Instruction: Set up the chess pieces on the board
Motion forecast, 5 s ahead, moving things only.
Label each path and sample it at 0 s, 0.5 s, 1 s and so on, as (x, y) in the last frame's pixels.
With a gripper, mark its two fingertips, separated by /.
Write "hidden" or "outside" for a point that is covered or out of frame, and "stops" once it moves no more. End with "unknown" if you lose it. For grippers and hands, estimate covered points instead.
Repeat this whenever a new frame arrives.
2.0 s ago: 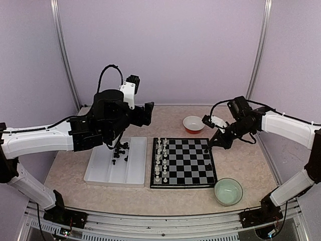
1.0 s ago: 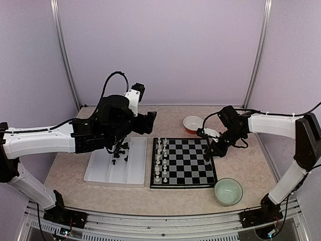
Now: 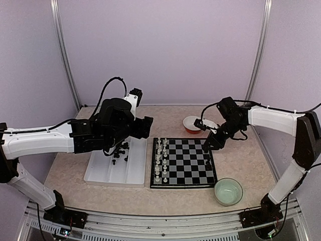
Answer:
tall black chess piece: (116, 155) (116, 155) (116, 155) (116, 155) (116, 155) hidden (141, 139) (153, 141) (154, 141) (182, 137) (193, 143)
robot's left gripper: (133, 114)/(152, 119) (110, 147)/(119, 146) (116, 155)/(123, 154) (115, 156)/(120, 156) (117, 156)/(120, 156) (119, 150)/(123, 150) (138, 146)/(141, 147) (152, 147)/(155, 149) (151, 147)/(155, 149) (147, 143)/(157, 149) (149, 149)/(159, 155)
robot's right gripper: (203, 149)/(205, 145) (202, 137)/(204, 133) (204, 139)/(206, 135) (205, 141)/(206, 137) (205, 141)/(206, 137) (195, 130)/(196, 127) (161, 134)/(162, 132) (155, 139)/(155, 137) (156, 139)/(155, 139) (182, 133)/(182, 132) (208, 147)/(209, 145)

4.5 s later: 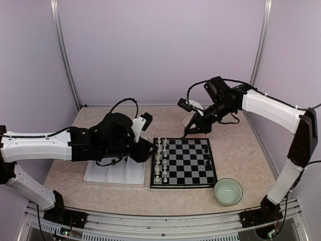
tall black chess piece: (184, 137) (193, 143) (203, 149) (207, 153) stops
robot's left gripper: (147, 143)/(157, 149) (149, 149)/(159, 155) (149, 147)/(159, 153) (149, 147)/(159, 153) (149, 147)/(159, 153) (131, 147)/(140, 150) (112, 158)/(119, 158) (119, 149)/(125, 149) (121, 151)/(127, 151) (120, 152)/(127, 152) (120, 154)/(124, 153)
robot's right gripper: (185, 133)/(186, 132) (208, 147)/(209, 145) (206, 149)/(207, 148) (207, 150)/(207, 149) (206, 152)/(208, 149) (201, 134)/(203, 130) (199, 139)/(201, 135) (199, 139)/(200, 136) stops

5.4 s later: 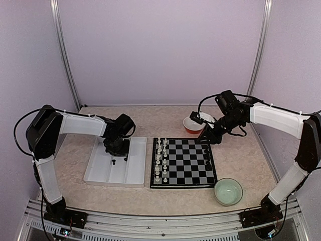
black chess knight: hidden hidden hidden hidden hidden (142, 142) (161, 143) (163, 142) (192, 138) (205, 135) (204, 137)
robot's left gripper: (119, 153)/(123, 154) (116, 154)/(122, 155) (119, 152)/(123, 152) (120, 151)/(123, 151) (120, 153)/(123, 153) (140, 143)/(143, 144) (159, 145)/(161, 147) (160, 144)/(164, 148) (152, 143)/(160, 149) (152, 148)/(161, 153) (152, 148)/(160, 154)
robot's right gripper: (198, 142)/(200, 139) (198, 142)/(200, 139) (200, 143)/(201, 139) (200, 143)/(201, 139) (197, 132)/(198, 129) (174, 134)/(174, 132) (164, 142)/(163, 141) (163, 144)/(163, 143) (192, 137)/(192, 136) (209, 134)/(210, 133) (204, 137)/(204, 137)

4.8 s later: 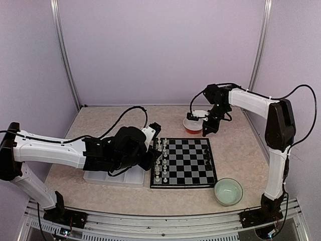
black chess knight: (204, 135) (204, 141) (205, 145) stops
black chess rook: hidden hidden hidden hidden (126, 158) (126, 158) (126, 158) hidden hidden (148, 138) (153, 133)
robot's left gripper: (152, 148)/(160, 154) (152, 148)/(160, 154) (151, 148)/(160, 154) (147, 149)/(156, 154) (115, 156)/(122, 156) (118, 157)/(124, 158) (122, 157)/(128, 158) (123, 156)/(125, 157) (131, 143)/(133, 144) (145, 140)/(148, 141) (150, 135)/(152, 136)
robot's right gripper: (204, 134)/(205, 133) (204, 140)/(204, 139) (205, 145)/(205, 145) (203, 140)/(204, 137) (202, 132)/(203, 128) (200, 135)/(201, 131) (200, 135)/(201, 131) (199, 133)/(200, 130) (184, 125)/(184, 122) (162, 129)/(162, 127) (155, 133)/(155, 131)

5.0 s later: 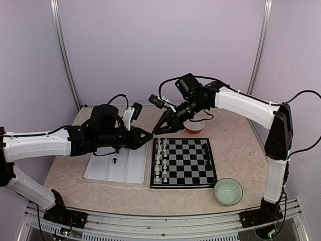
black chess rook: (153, 133) (154, 134) (163, 133) (201, 129) (203, 136) (204, 138) (204, 140) stops
robot's left gripper: (150, 135)/(152, 136) (151, 136)/(153, 137) (147, 136)/(154, 138) (145, 139)/(152, 141) (145, 140)/(152, 142) (144, 139)/(151, 142) (144, 139)/(151, 141) (143, 139)/(150, 142) (118, 146)/(125, 146) (117, 147)/(123, 146) (125, 136)/(130, 136)
robot's right gripper: (155, 134)/(155, 131) (154, 135)/(154, 134) (165, 133)/(165, 132) (204, 128)/(205, 127) (204, 135)/(205, 134) (205, 137)/(205, 136) (204, 140)/(205, 139) (204, 140)/(205, 137) (204, 129)/(206, 126) (202, 134)/(204, 131) (203, 136)/(204, 132)

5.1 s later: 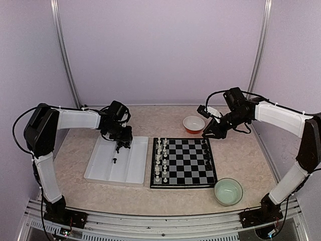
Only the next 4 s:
robot's left gripper: (126, 138)/(132, 139) (126, 143)/(132, 144) (122, 140)/(127, 140) (122, 144)/(126, 144) (118, 152)/(123, 153) (117, 146)/(123, 147) (120, 142)/(125, 143) (120, 149)/(126, 150) (121, 150)/(126, 151)

